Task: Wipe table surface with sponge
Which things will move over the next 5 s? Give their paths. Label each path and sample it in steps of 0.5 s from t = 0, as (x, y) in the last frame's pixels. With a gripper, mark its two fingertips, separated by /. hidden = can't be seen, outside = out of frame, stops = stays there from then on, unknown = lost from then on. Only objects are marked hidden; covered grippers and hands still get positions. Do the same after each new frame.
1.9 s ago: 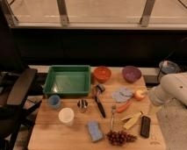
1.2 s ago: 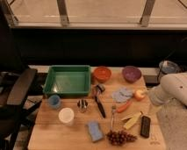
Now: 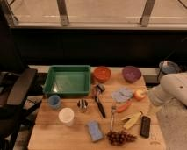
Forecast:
robot's right gripper: (148, 115)/(141, 96) (148, 114)/(141, 96) (141, 113)/(127, 98) (126, 120)/(108, 112) (119, 132)/(99, 127) (120, 131)/(99, 128) (109, 130)/(89, 131) (101, 129)/(82, 132) (100, 130)/(82, 133) (96, 132)/(88, 134) (92, 135)/(91, 135)

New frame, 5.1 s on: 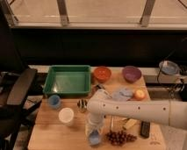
blue sponge: (95, 136) (96, 134) (94, 130) (89, 136) (94, 134) (98, 131) (88, 133) (90, 137) (89, 136) (87, 136) (88, 137)
robot's right gripper: (92, 136)/(91, 136) (95, 134)/(94, 134) (91, 129)/(90, 129) (85, 137)/(83, 138) (97, 138)/(95, 138) (97, 130)/(95, 130) (84, 134)/(83, 134) (91, 137)/(89, 137) (99, 132)/(98, 132) (87, 134)/(86, 134) (84, 139)/(83, 139)

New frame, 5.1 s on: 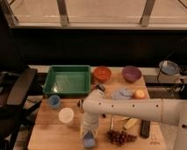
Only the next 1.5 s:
blue sponge: (89, 138) (100, 128) (92, 126) (84, 130)
robot's right gripper: (87, 139)/(85, 139) (98, 130)/(96, 130) (90, 126)/(89, 127) (80, 131)/(78, 131)

